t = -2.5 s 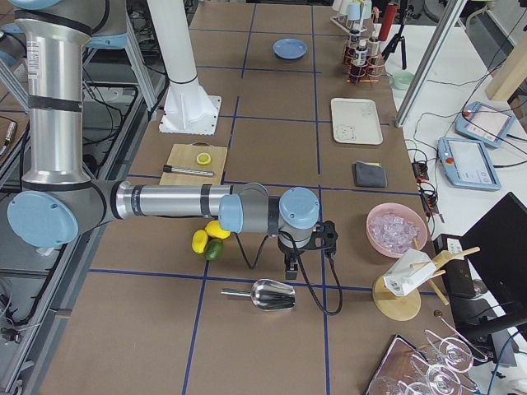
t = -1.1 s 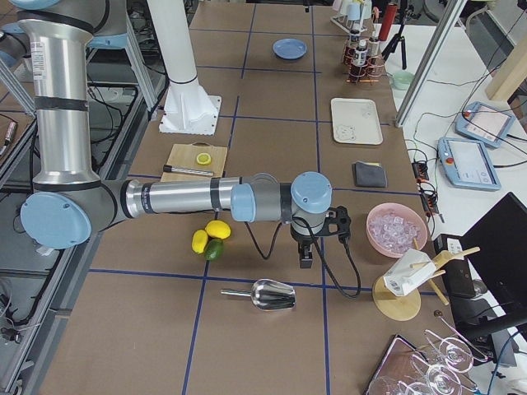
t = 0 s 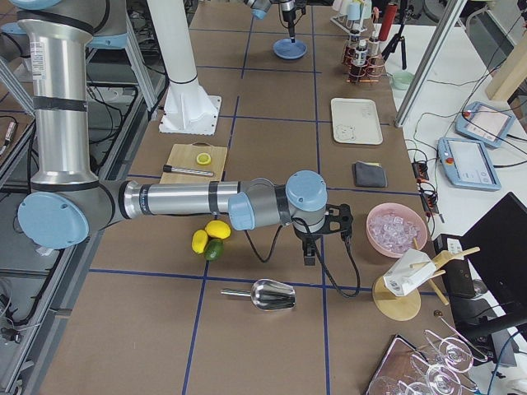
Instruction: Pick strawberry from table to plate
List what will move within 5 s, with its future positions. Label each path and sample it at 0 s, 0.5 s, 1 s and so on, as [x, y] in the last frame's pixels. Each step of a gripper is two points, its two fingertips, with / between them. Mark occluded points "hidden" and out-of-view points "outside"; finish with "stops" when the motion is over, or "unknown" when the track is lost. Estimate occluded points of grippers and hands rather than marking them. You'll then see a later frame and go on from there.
blue plate: [290, 49] [290, 49] [293, 47] [297, 45] [300, 45] [295, 72] [290, 99] [287, 113] [286, 115] stops
left gripper (near arm): [310, 265]/[310, 259] [312, 262]/[312, 256] [311, 263]/[311, 257] [310, 264]/[310, 259] [310, 265]/[310, 260] [309, 258]/[309, 252] [309, 250]/[309, 245] [303, 240]/[303, 235] [293, 226]/[293, 222] [283, 213]/[283, 208] [281, 217]/[281, 211]
right gripper (far arm): [293, 43]/[293, 39] [292, 44]/[292, 42] [295, 42]/[295, 39] [298, 38]/[298, 36] [300, 37]/[300, 35] [293, 63]/[293, 61] [285, 90]/[285, 87] [282, 101]/[281, 98] [282, 98]/[281, 95] [282, 95]/[281, 92] [288, 83]/[288, 80]

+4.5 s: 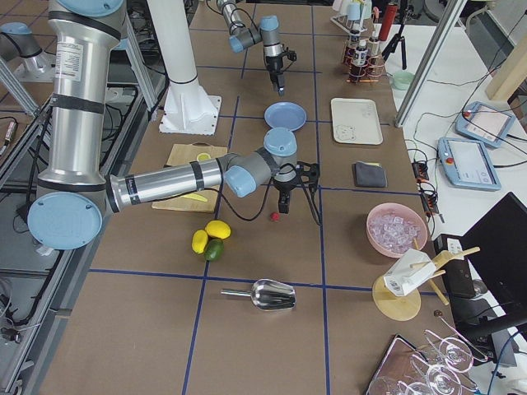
red strawberry: [274, 216] [274, 216] [274, 216] [274, 216] [274, 216] [275, 216] [275, 215] [280, 197] [288, 165] [289, 130] [287, 112]
left gripper (near arm): [283, 213]/[283, 208] [281, 217]/[281, 211] [279, 220]/[279, 215] [277, 223]/[277, 217] [276, 224]/[276, 218] [276, 222]/[276, 217] [276, 218]/[276, 214] [281, 199]/[281, 196] [289, 167]/[289, 164] [289, 132]/[290, 130] [287, 114]/[288, 111]
right gripper (far arm): [282, 95]/[281, 92] [288, 83]/[288, 80] [295, 71]/[295, 68] [301, 61]/[301, 57] [302, 59]/[302, 56] [303, 58]/[302, 55] [303, 58]/[302, 55] [305, 51]/[305, 48] [308, 36]/[309, 33] [312, 19]/[313, 16] [313, 8]/[314, 6]

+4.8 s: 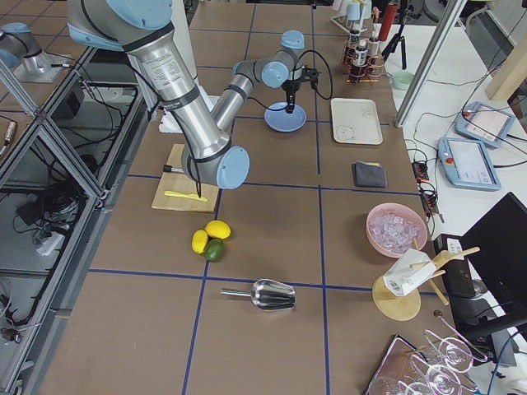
left gripper (near arm): [289, 113]/[290, 110] [284, 115]/[285, 112] [285, 116]/[286, 113] [287, 117]/[288, 113] [290, 114]/[291, 111] [294, 110]/[295, 106] [309, 142]/[311, 138] [321, 177]/[324, 172] [320, 212]/[323, 208] [319, 247]/[322, 243] [305, 276]/[306, 271]

